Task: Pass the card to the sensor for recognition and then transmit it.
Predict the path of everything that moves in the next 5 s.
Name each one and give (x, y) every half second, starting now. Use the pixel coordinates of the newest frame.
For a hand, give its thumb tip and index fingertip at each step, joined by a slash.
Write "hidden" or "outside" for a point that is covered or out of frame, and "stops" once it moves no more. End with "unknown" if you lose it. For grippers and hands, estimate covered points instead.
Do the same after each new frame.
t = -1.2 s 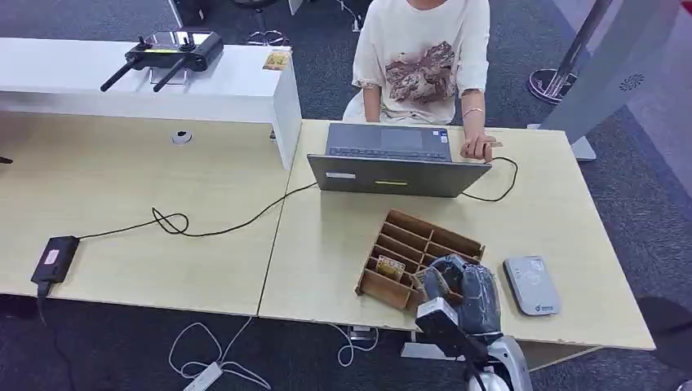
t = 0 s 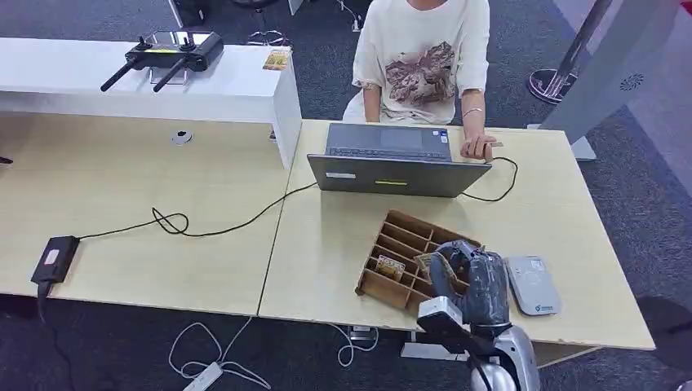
yellow printed card: (436, 266) (442, 238) (455, 204) (466, 147) hidden (457, 100) (464, 101) (475, 105) (487, 120) (502, 135) (505, 140)
robot hand: (436, 259)/(441, 252) (442, 231)/(448, 225) (452, 197)/(457, 188) (461, 137)/(467, 127) (457, 98)/(464, 84) (457, 87)/(464, 67) (462, 91)/(472, 64) (466, 93)/(479, 53) (457, 92)/(484, 22) (451, 66)/(507, 5) (510, 93)/(559, 58)
human hand on the right: (502, 144)/(488, 160) (501, 144)/(487, 160) (499, 144)/(487, 161) (498, 142)/(487, 157) (480, 124)/(466, 135) (467, 108)/(451, 116) (468, 102)/(455, 113) (474, 102)/(467, 120) (488, 117)/(486, 132) (494, 138)/(495, 154) (494, 143)/(494, 159)

